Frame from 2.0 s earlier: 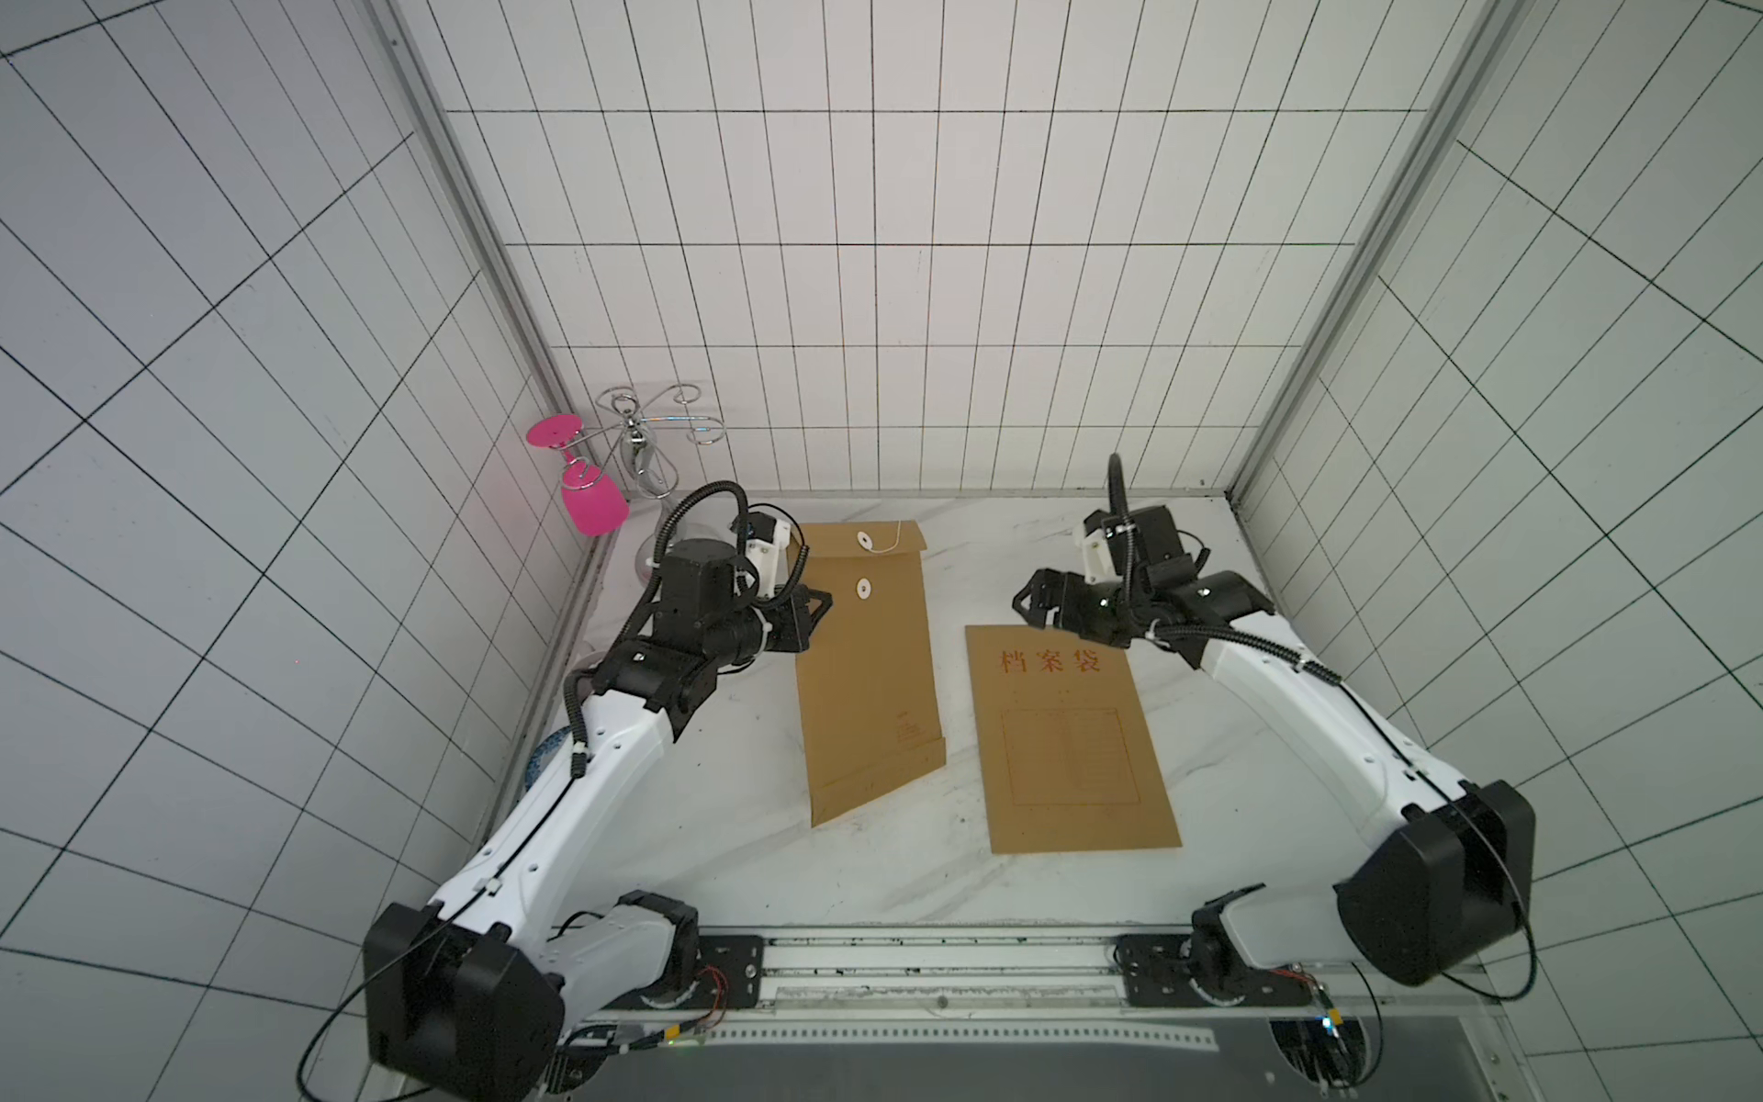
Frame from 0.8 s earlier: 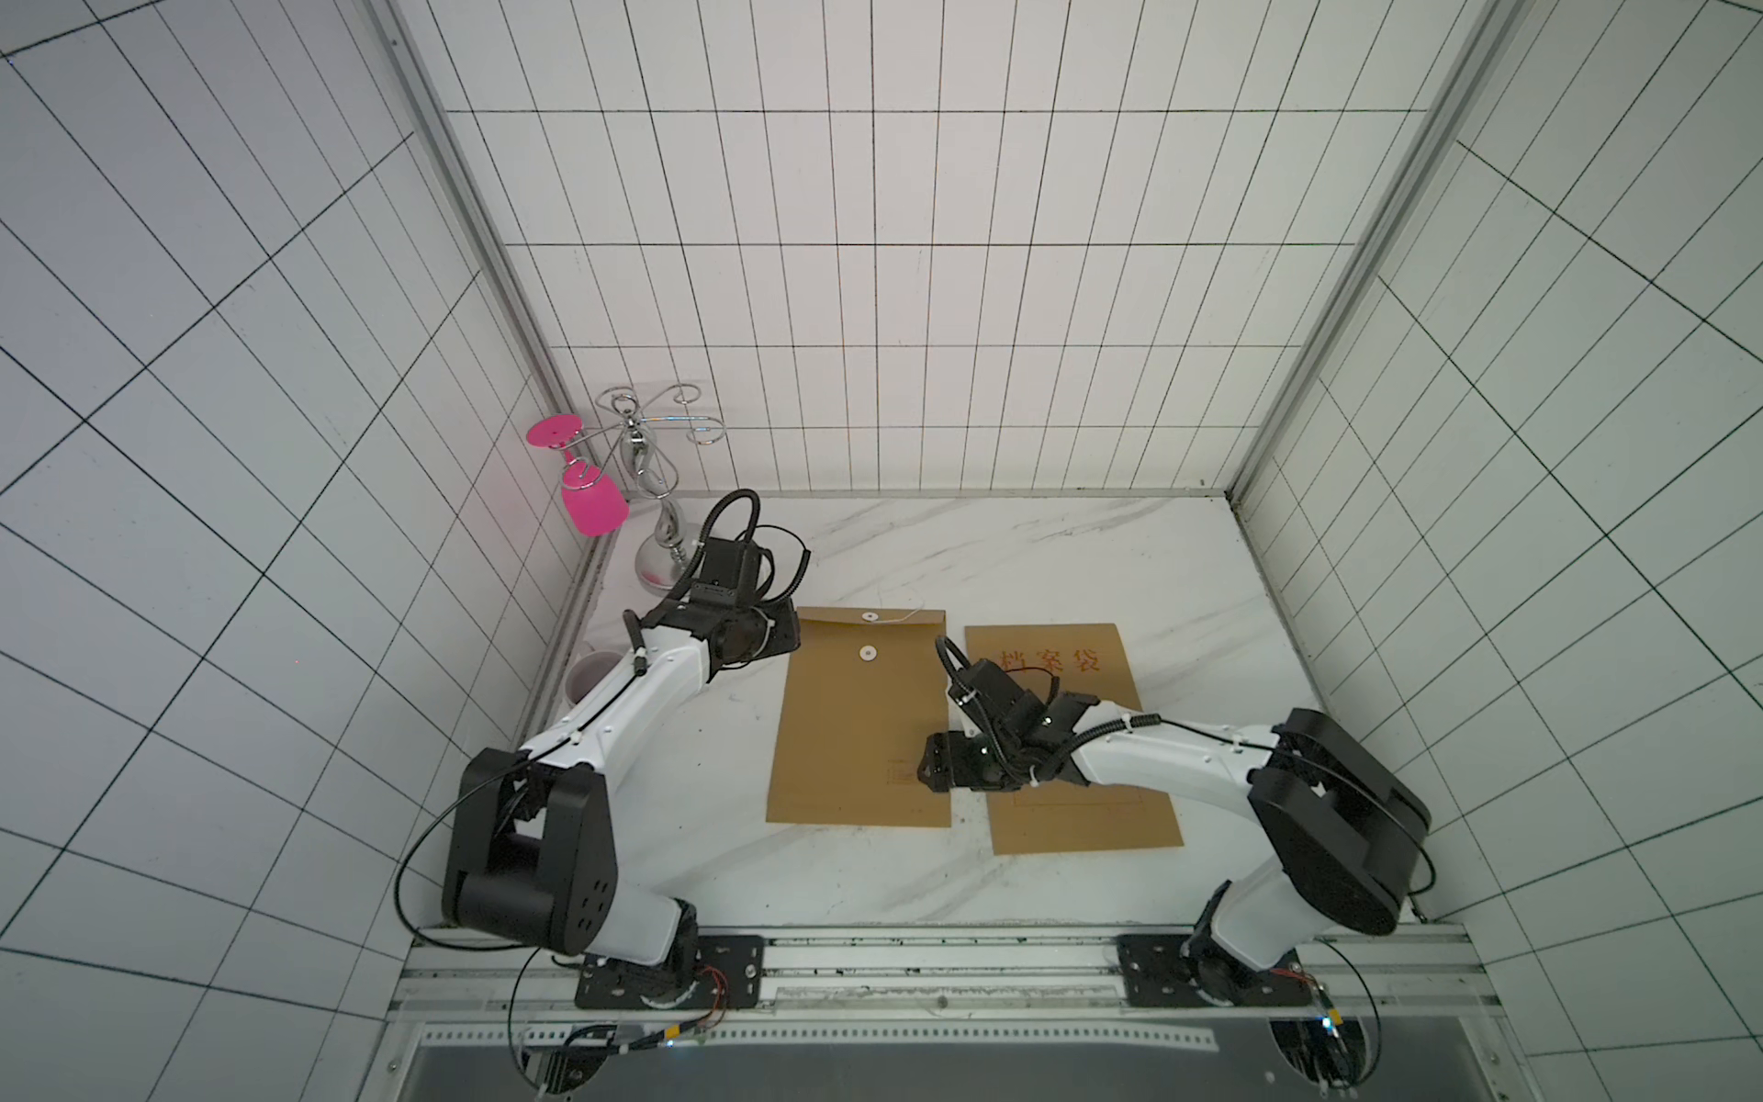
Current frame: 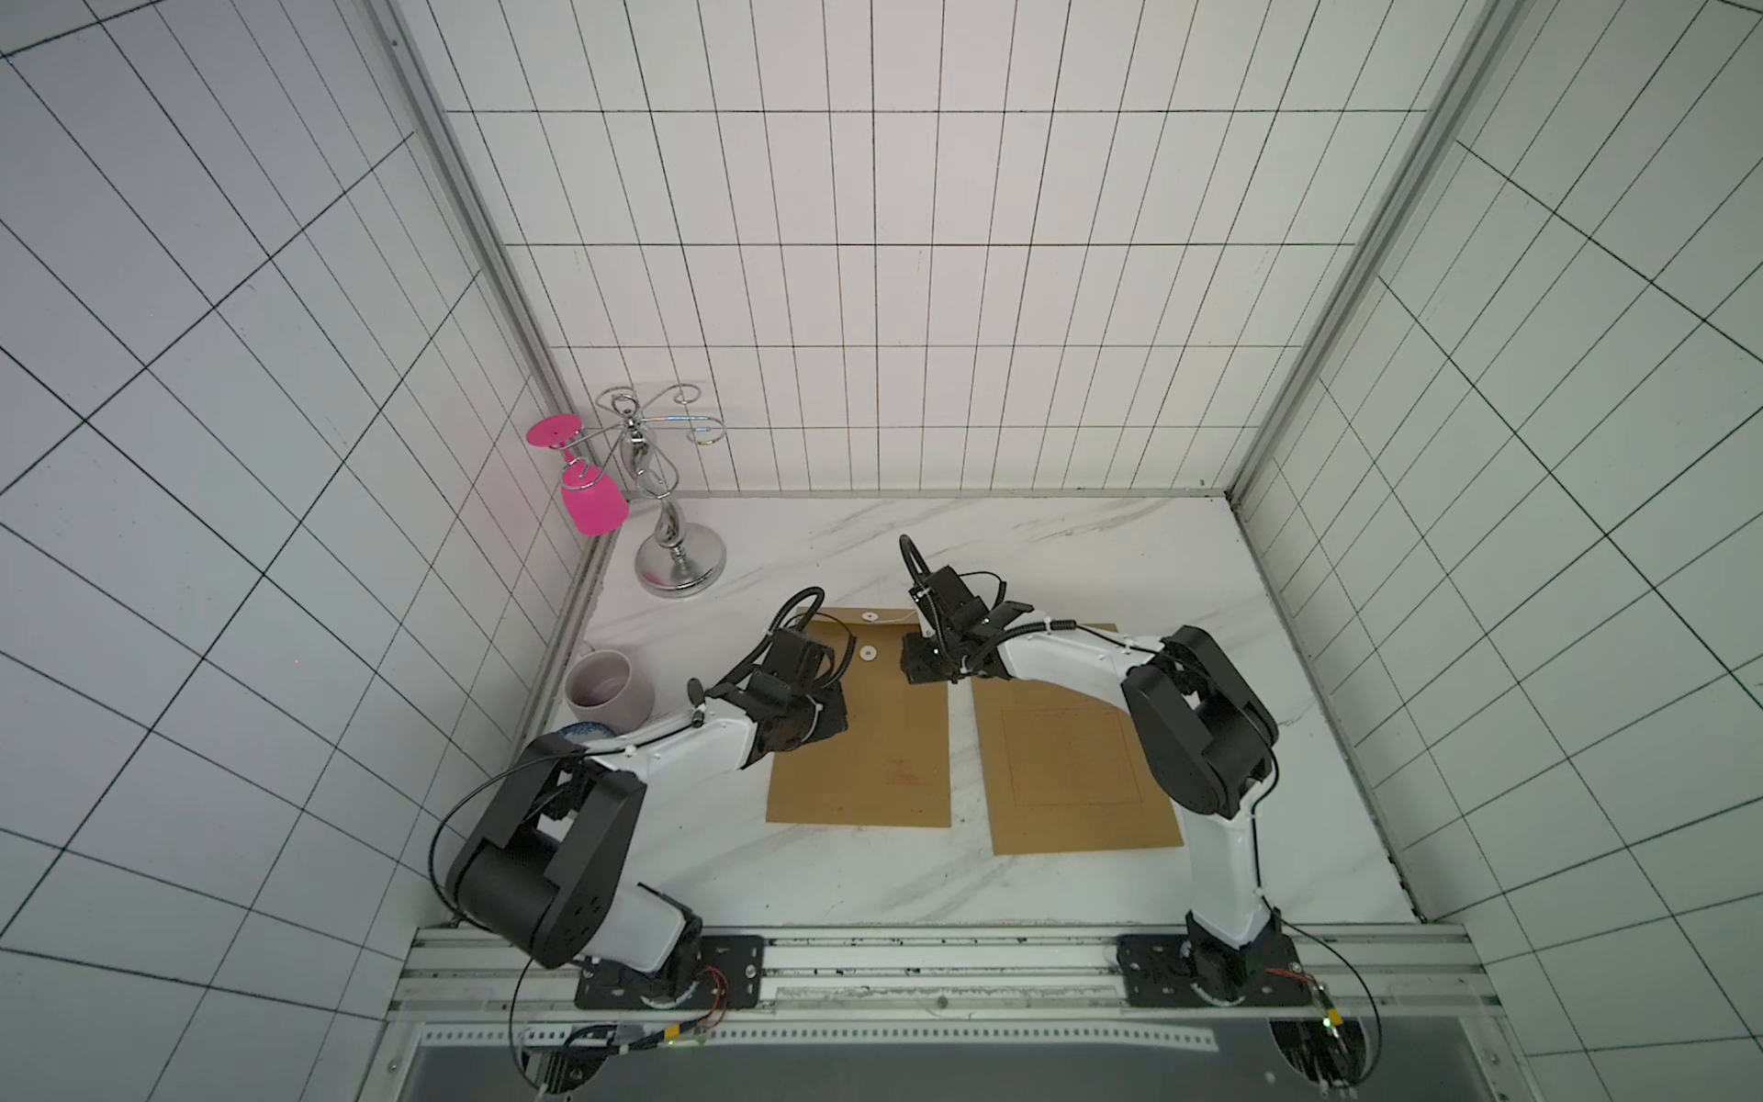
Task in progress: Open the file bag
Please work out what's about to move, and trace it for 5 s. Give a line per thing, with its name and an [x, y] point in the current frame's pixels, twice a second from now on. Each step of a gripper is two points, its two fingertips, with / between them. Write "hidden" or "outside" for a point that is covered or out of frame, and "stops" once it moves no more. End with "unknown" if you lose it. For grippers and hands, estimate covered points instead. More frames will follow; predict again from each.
robot's left gripper: [834, 715]/[835, 715] [839, 727]/[841, 727] [839, 733]/[841, 732] [861, 637]/[873, 635] [859, 594]/[860, 594] [842, 592]/[843, 592] [845, 593]/[846, 592] [843, 593]/[844, 592] [829, 594]/[834, 592] stops
robot's right gripper: [902, 664]/[924, 662] [891, 632]/[910, 631] [889, 589]/[906, 589] [898, 595]/[914, 594] [898, 595]/[911, 595] [898, 596]/[911, 595] [875, 567]/[893, 569] [905, 584]/[917, 586] [910, 584]/[919, 585] [903, 579]/[922, 583] [937, 533]/[966, 538]

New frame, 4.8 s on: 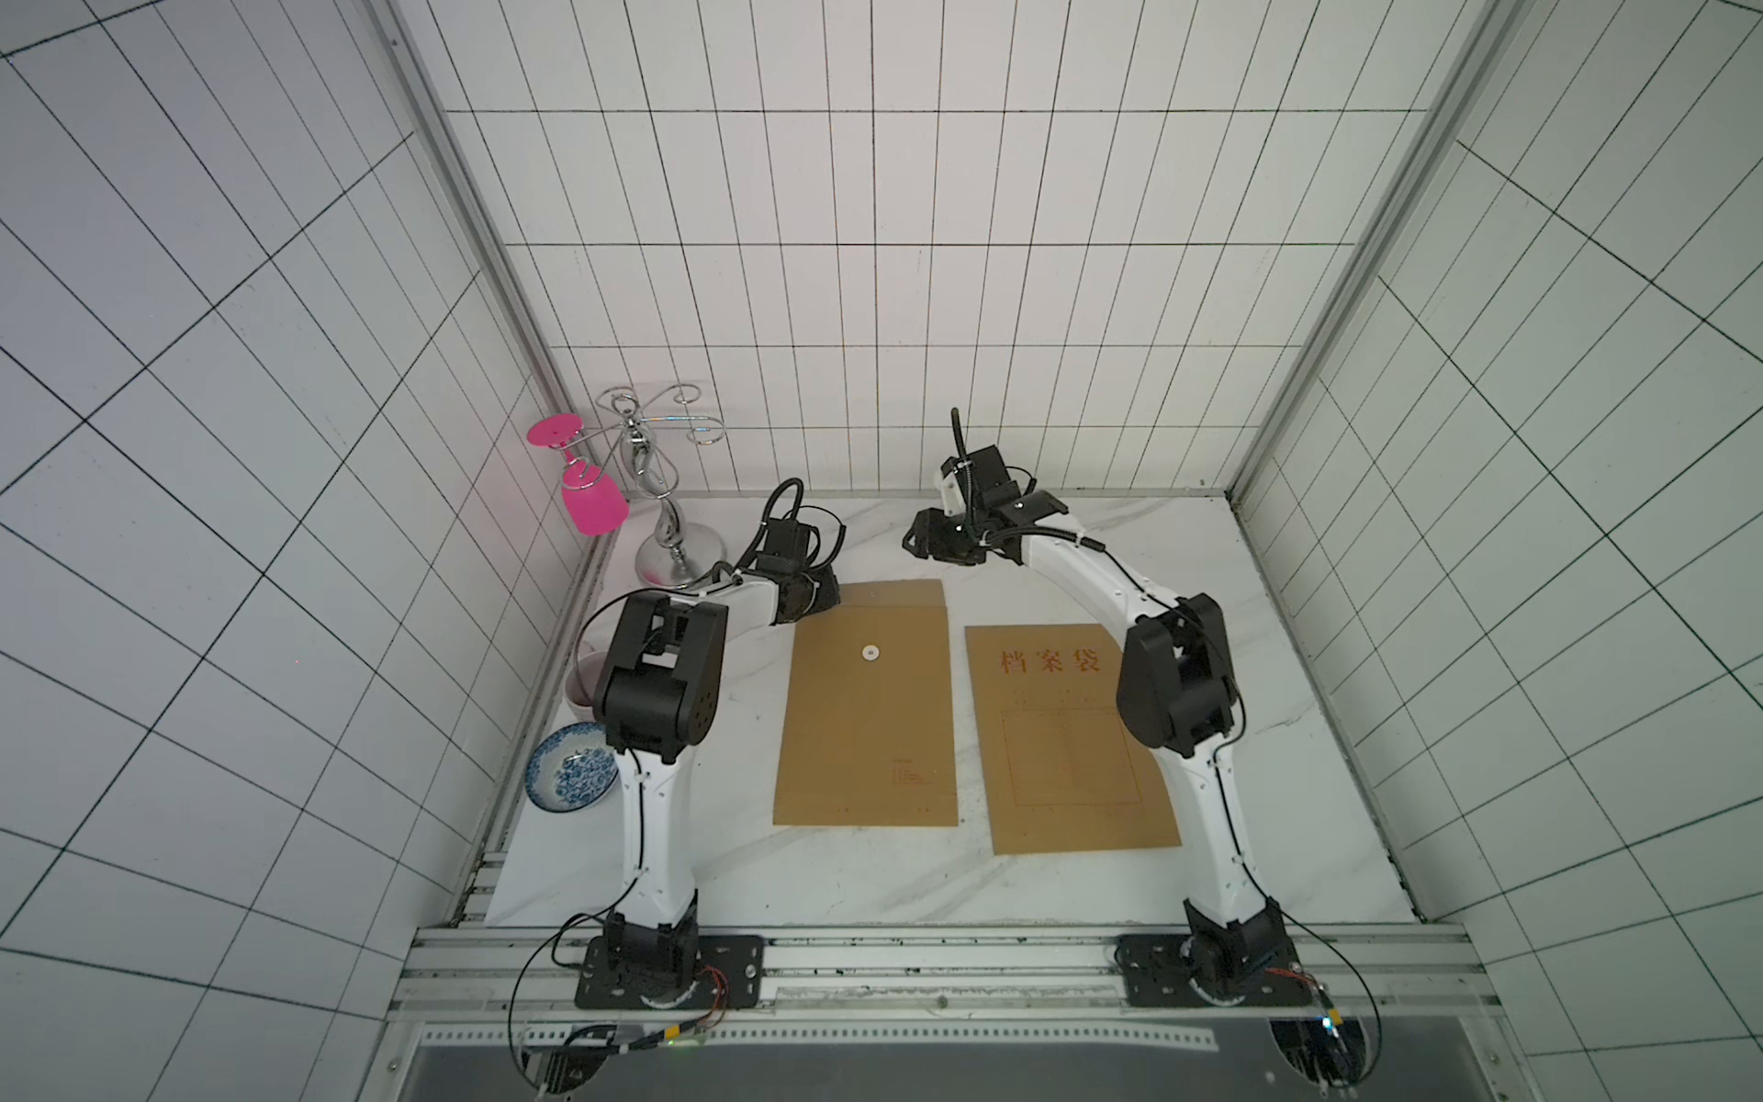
brown paper file bag: [1066, 733] [1066, 733] [1066, 733] [1066, 733] [1066, 733] [1075, 728] [1073, 721] [1069, 715] [1055, 705] stops
robot's left gripper: [824, 595]/[832, 593] [819, 546]/[834, 541] [919, 688]/[942, 692] [942, 733]/[964, 736] [971, 734]/[994, 736] [992, 695]/[1012, 695] [1015, 688]/[1033, 690] [1026, 697]/[1033, 698] [1012, 677]/[1017, 677] [1020, 672]/[1026, 673] [1002, 684]/[1003, 684]
robot's right gripper: [906, 541]/[934, 546] [1001, 624]/[1046, 632] [1110, 703]/[1171, 726] [1136, 742]/[1193, 774] [1142, 772]/[1193, 810] [1121, 765]/[1164, 798] [1123, 744]/[1166, 775] [1137, 782]/[1184, 826] [1124, 779]/[1162, 820] [1124, 789]/[1160, 834] [1100, 781]/[1129, 822]

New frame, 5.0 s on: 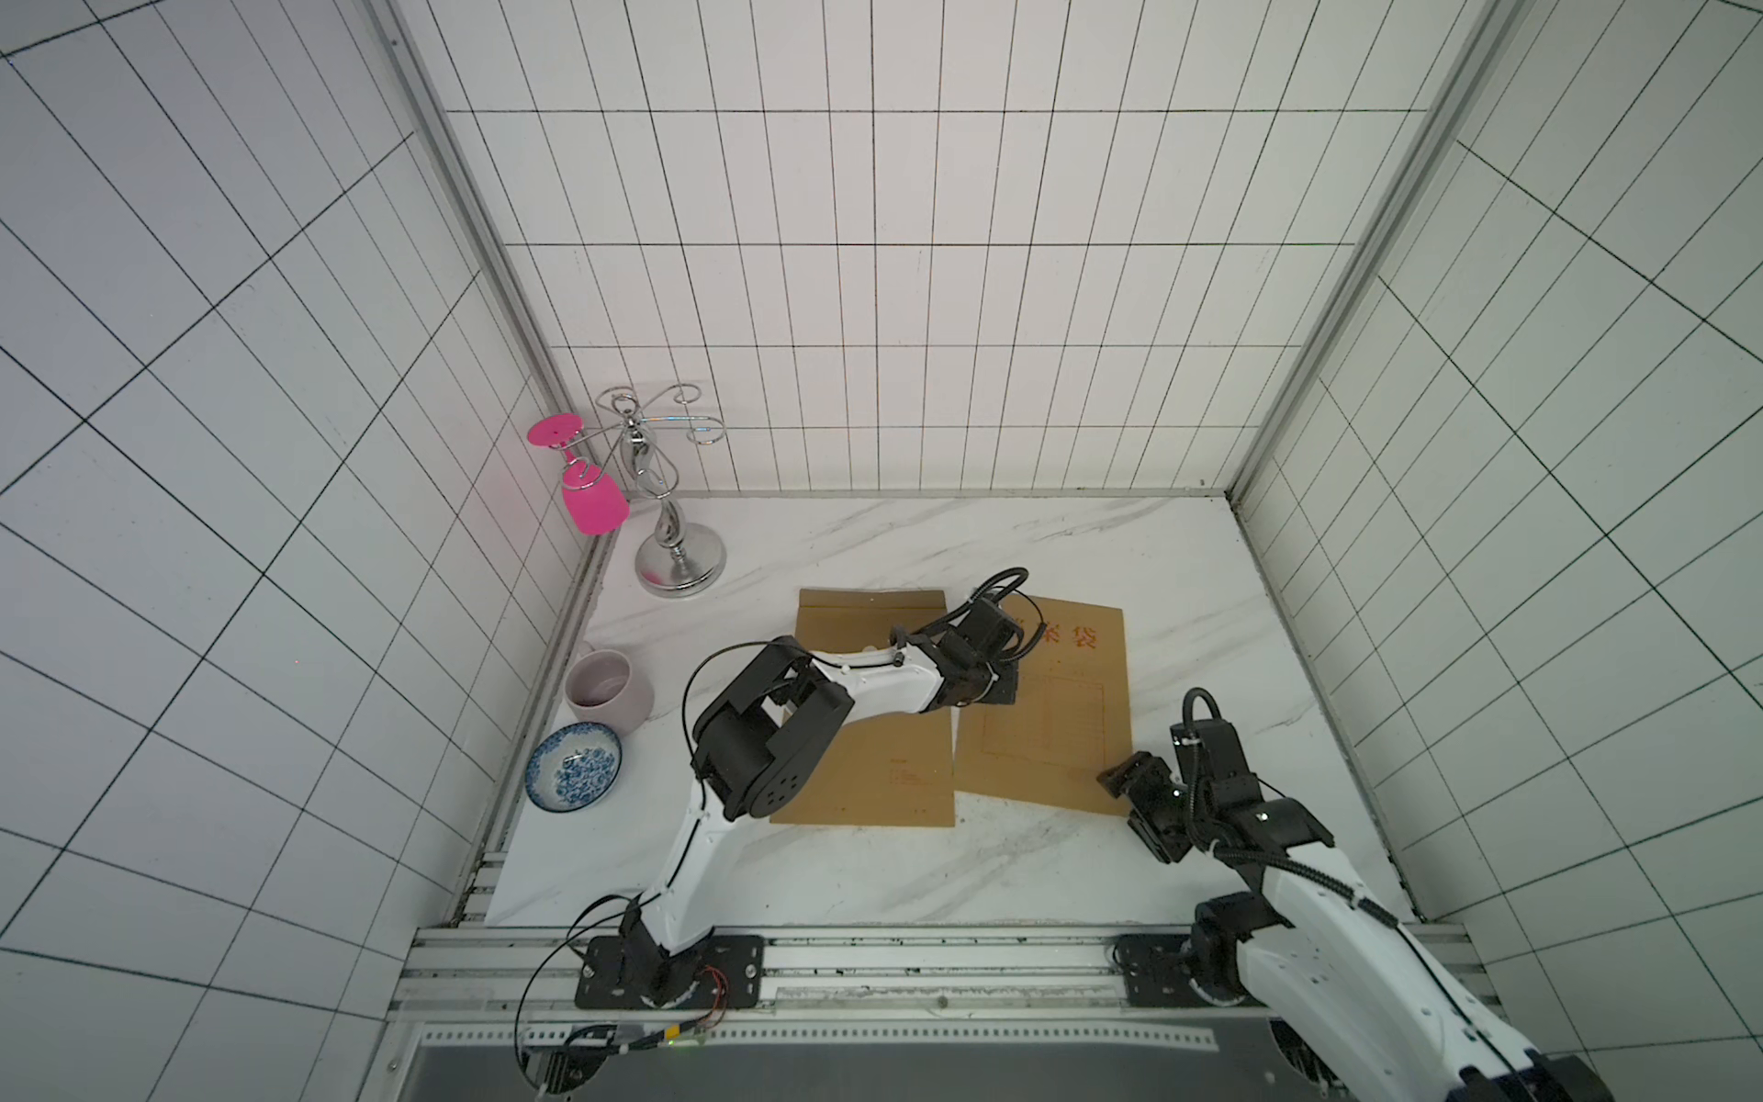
brown paper file bag: [1047, 700] [1035, 686] [1036, 680] [1052, 679] [1064, 673] [1065, 660] [1066, 652] [1066, 656] [1061, 638] [1047, 607] [1031, 579]
robot's left gripper: [1002, 684]/[1003, 684] [994, 680]/[996, 680] [1004, 679]/[1005, 679] [1010, 686]/[1011, 686] [1019, 559]/[1036, 562] [971, 586]/[1006, 591] [1036, 557]/[1086, 563] [1031, 570]/[1074, 571] [1057, 574]/[1059, 574] [1036, 565]/[1038, 565] [999, 555]/[1001, 556]
robot's right gripper: [1100, 781]/[1129, 822] [1106, 754]/[1124, 789] [1105, 742]/[1111, 755] [1119, 749]/[1119, 750] [1154, 694]/[1155, 695] [1145, 686]/[1147, 687] [1123, 675]/[1125, 675] [1090, 667]/[1093, 667] [1079, 670]/[1081, 669] [1082, 695]/[1169, 676] [1099, 608]/[1146, 623]

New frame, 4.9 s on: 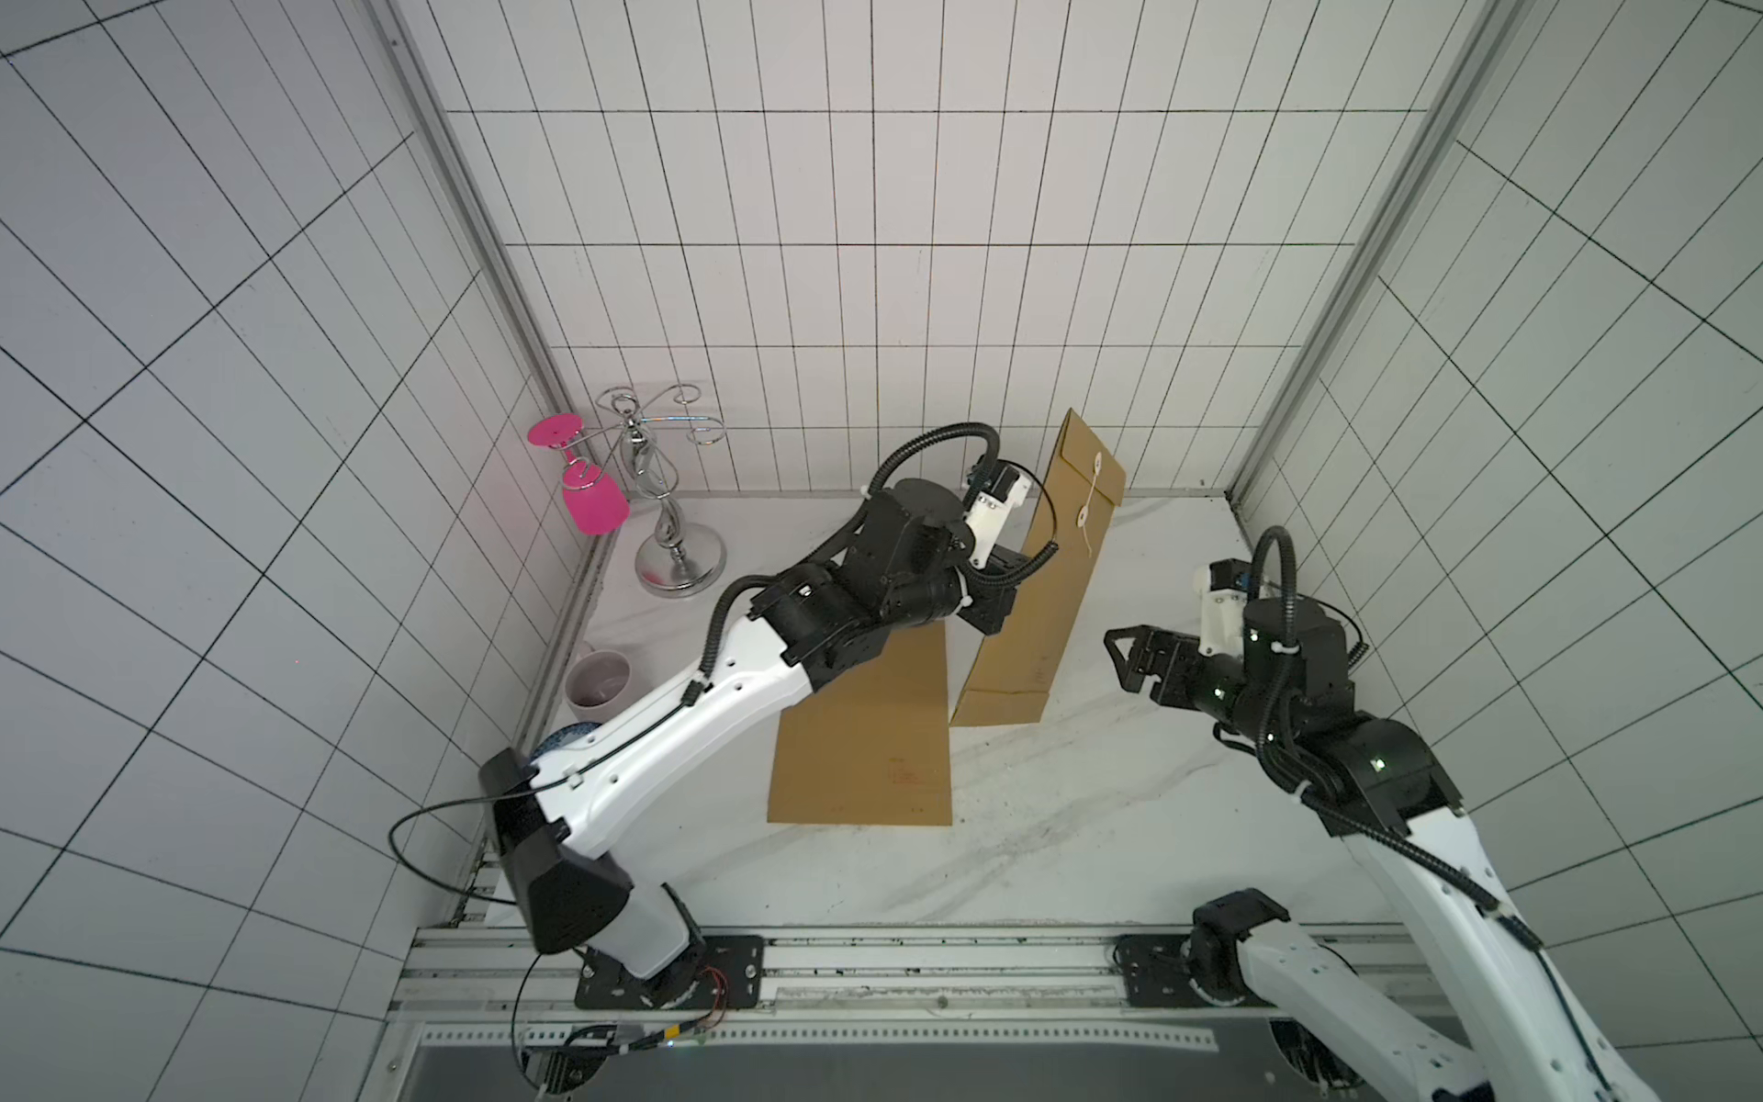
brown paper file bag: [1036, 581] [1012, 568] [998, 565] [999, 580] [997, 595] [997, 606] [998, 614] [1000, 614] [1000, 614] [1002, 610] [979, 615]
robot's left gripper: [1026, 563]/[1028, 565] [918, 555]/[918, 555] [914, 561]/[914, 562] [903, 546]/[904, 549] [908, 530]/[913, 536] [916, 542]/[919, 546] [919, 556]/[921, 559] [918, 564]/[921, 566] [928, 571]/[929, 572] [926, 559]/[927, 560] [937, 578]/[939, 578]
robot's right gripper: [1106, 637]/[1167, 648] [1092, 538]/[1088, 549] [1082, 550]/[1070, 550] [1082, 553]/[1082, 553] [1080, 583]/[1080, 583] [1076, 591]/[1075, 591] [1073, 599]/[1073, 599] [1074, 600]/[1075, 600] [1076, 599]/[1076, 599] [1077, 598]/[1077, 598] [1100, 588]/[1126, 594]

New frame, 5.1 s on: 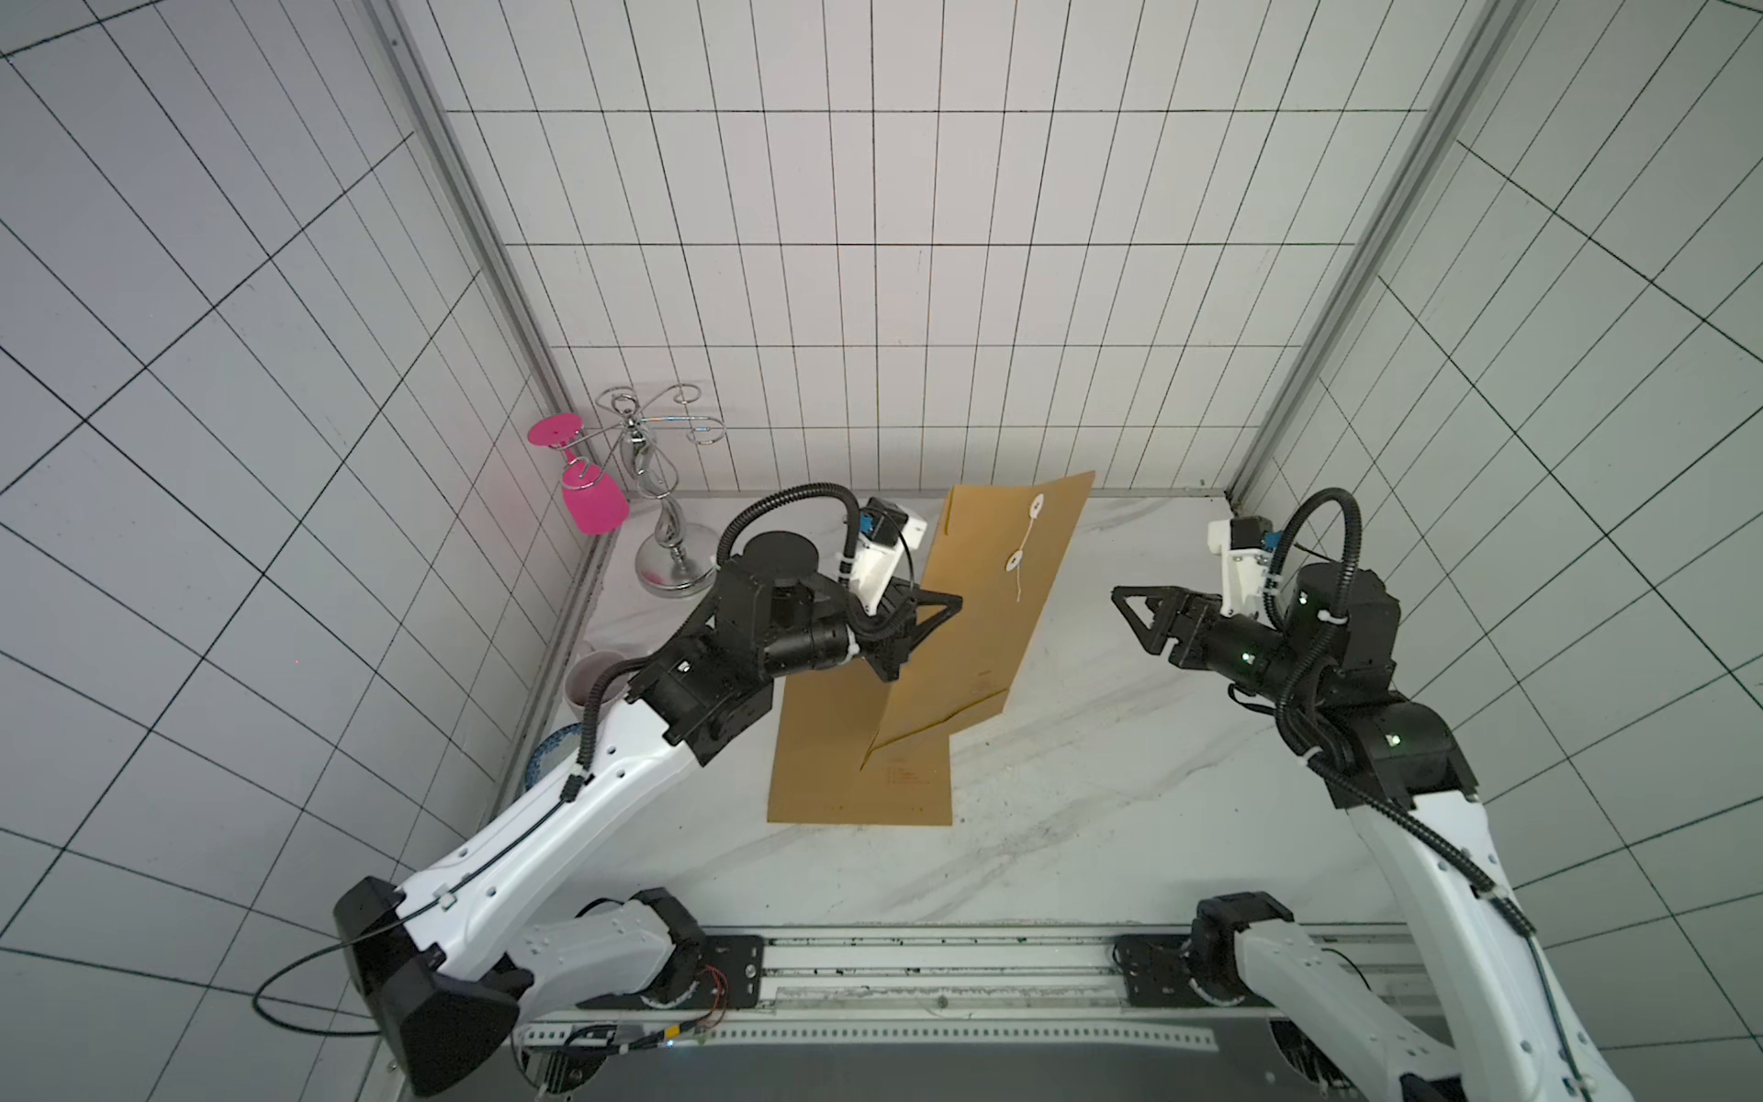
brown paper file bag: [972, 617] [1030, 634] [1034, 618] [1026, 613] [1020, 623] [1014, 636] [1008, 642] [1004, 627] [1001, 633] stops
robot's left gripper: [956, 600]/[957, 602] [992, 628]/[994, 631] [996, 625]/[998, 628] [1001, 626]/[1003, 629] [986, 603]/[988, 605] [991, 615]/[992, 617] [982, 622]/[983, 623] [967, 611]/[968, 612] [956, 614]/[958, 615] stops
robot's right gripper: [1112, 594]/[1144, 599] [1066, 647]/[1094, 626] [1074, 629]/[1090, 613] [1061, 619]/[1070, 611] [1071, 610]/[1072, 609] [1092, 591]/[1093, 591] [1027, 588]/[1028, 587] [1013, 664]/[1014, 663] [1080, 623]/[1081, 623] [1062, 538]/[1063, 538] [978, 565]/[979, 564]

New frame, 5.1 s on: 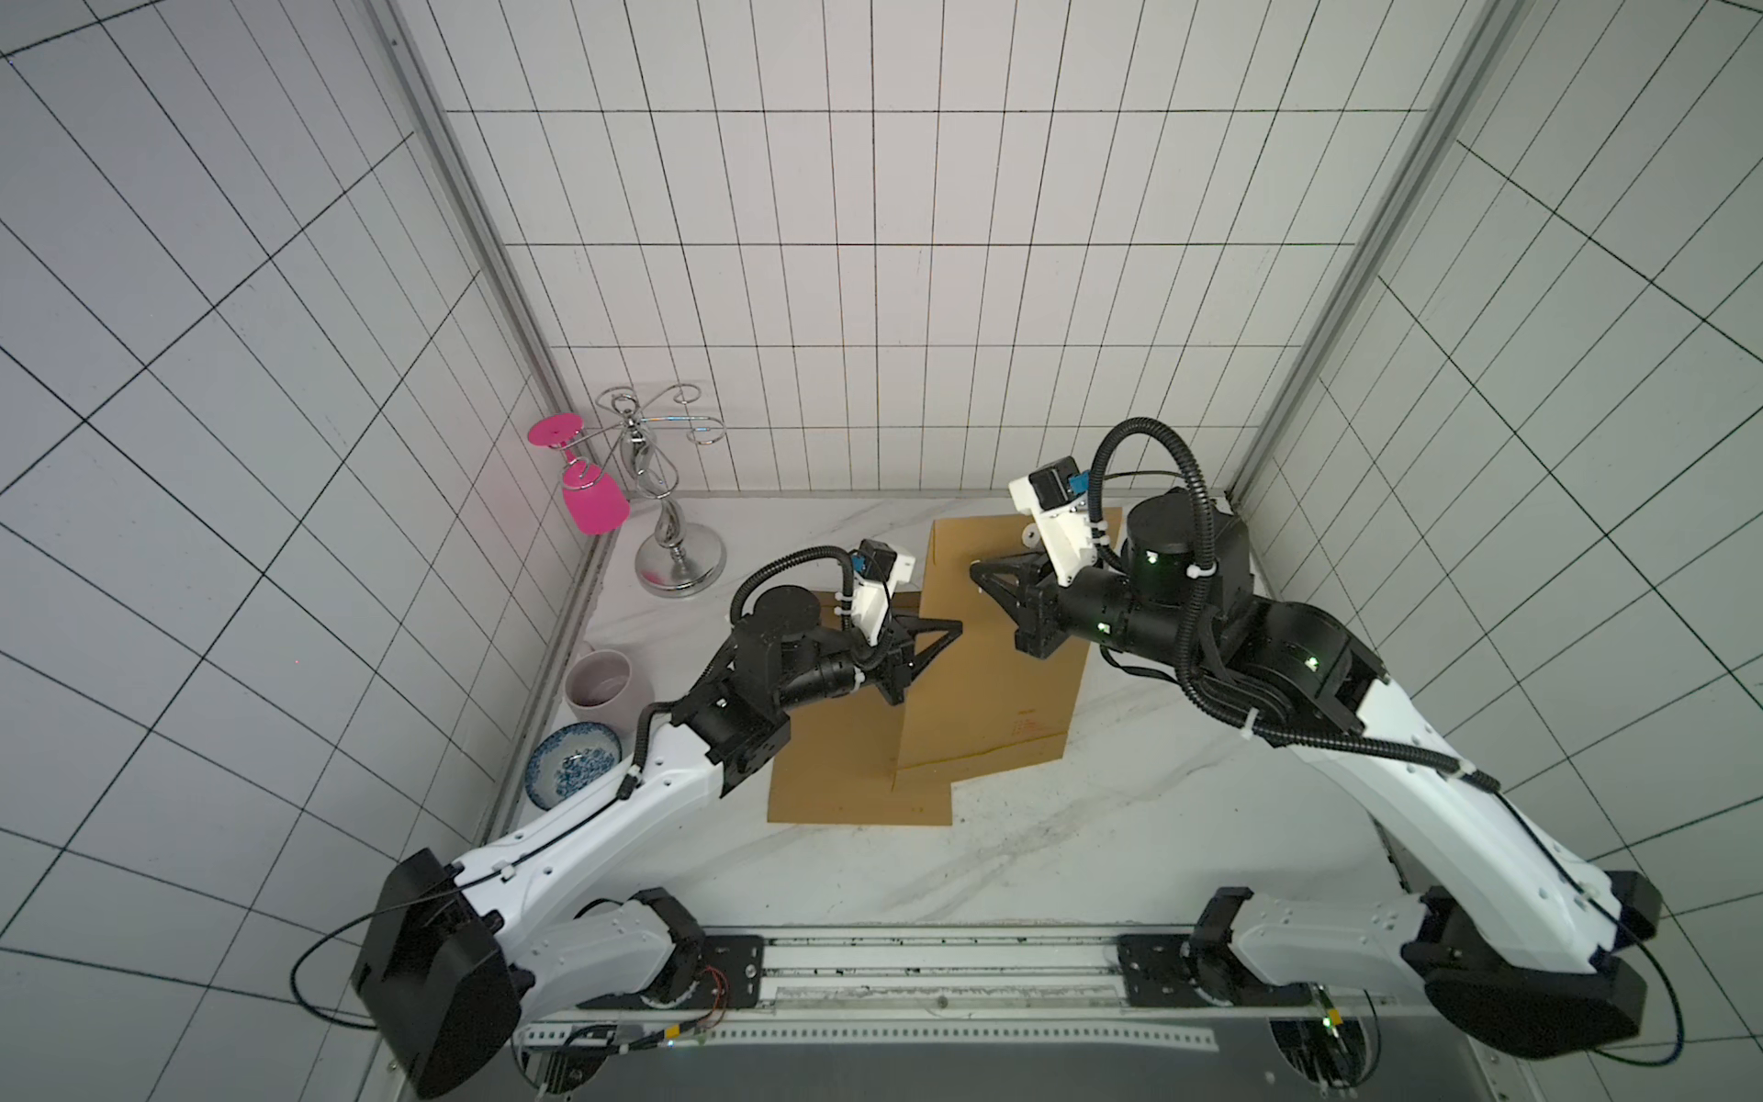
brown paper file bag: [1000, 645] [996, 666] [996, 685] [999, 689] [1000, 689] [1000, 687] [1000, 686] [1002, 684] [1003, 683] [1003, 678] [1005, 664]
robot's right gripper: [971, 572]/[972, 571] [1008, 671]/[1009, 671] [1031, 698]/[1032, 698] [1023, 713]/[1024, 713] [1094, 706]/[1095, 706] [1120, 610]/[1121, 610] [1125, 589]/[1126, 589] [1132, 585]/[1133, 585] [1119, 545]/[1121, 545] [1024, 543]/[1025, 543] [1020, 701]/[1021, 701]

